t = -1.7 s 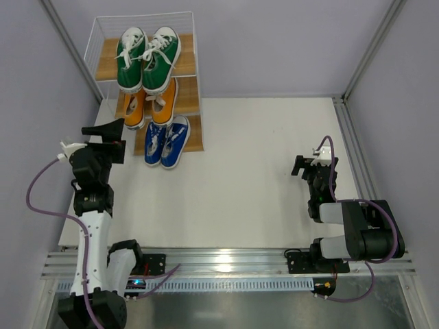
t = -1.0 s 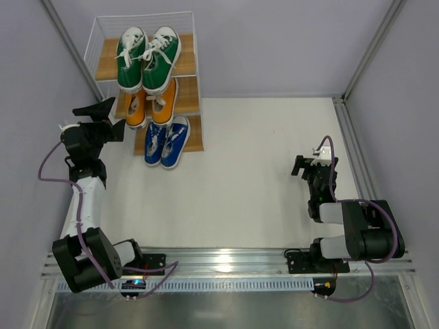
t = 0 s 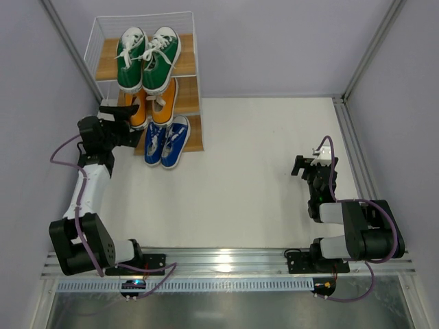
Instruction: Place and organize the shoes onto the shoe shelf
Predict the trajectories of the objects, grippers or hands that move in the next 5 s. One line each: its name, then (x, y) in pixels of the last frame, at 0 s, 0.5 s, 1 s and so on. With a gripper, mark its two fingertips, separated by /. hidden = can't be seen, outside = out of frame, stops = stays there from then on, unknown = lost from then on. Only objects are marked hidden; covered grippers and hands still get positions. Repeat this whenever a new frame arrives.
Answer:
orange sneaker: (136, 105) (133, 107) (132, 95) (137, 98) (139, 101) (141, 100) stops
left gripper: (139, 106)/(143, 131) (134, 115)/(138, 133) (130, 102)/(135, 120) (133, 105)/(136, 123) (138, 109)/(140, 127) (140, 108)/(142, 126) (141, 109)/(143, 127) (141, 110)/(144, 128) (146, 100)/(144, 126) (147, 102)/(146, 128) (149, 115)/(147, 136)

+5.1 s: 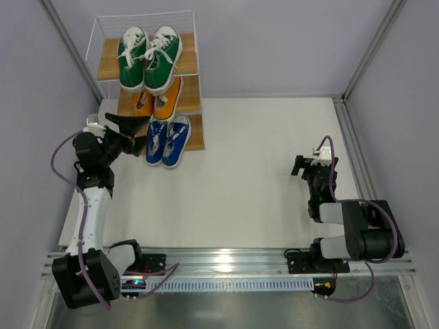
left gripper: (150, 117)/(147, 137) (137, 135)/(158, 152) (140, 151)/(160, 166) (162, 156)/(171, 173) (164, 152)/(180, 167) (178, 156)/(178, 173) (178, 156)/(179, 172) (180, 151)/(176, 166) (182, 144)/(176, 158) (177, 139)/(170, 154) (149, 159)/(145, 176)

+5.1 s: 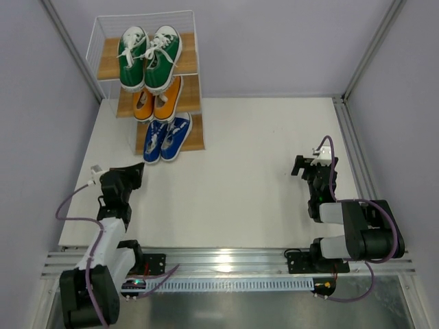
left gripper: (144, 163)/(141, 180) (145, 163)/(142, 178) (147, 160)/(144, 173) (146, 155)/(144, 167) (144, 148)/(141, 162) (137, 139)/(135, 156) (149, 169)/(145, 179) (153, 164)/(149, 174) (158, 161)/(153, 170) (161, 159)/(157, 170) (149, 146)/(160, 159)

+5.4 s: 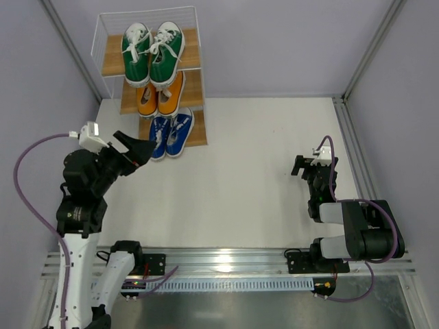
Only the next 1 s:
left gripper: (116, 133)/(156, 143) (96, 131)/(141, 140) (93, 130)/(142, 139)

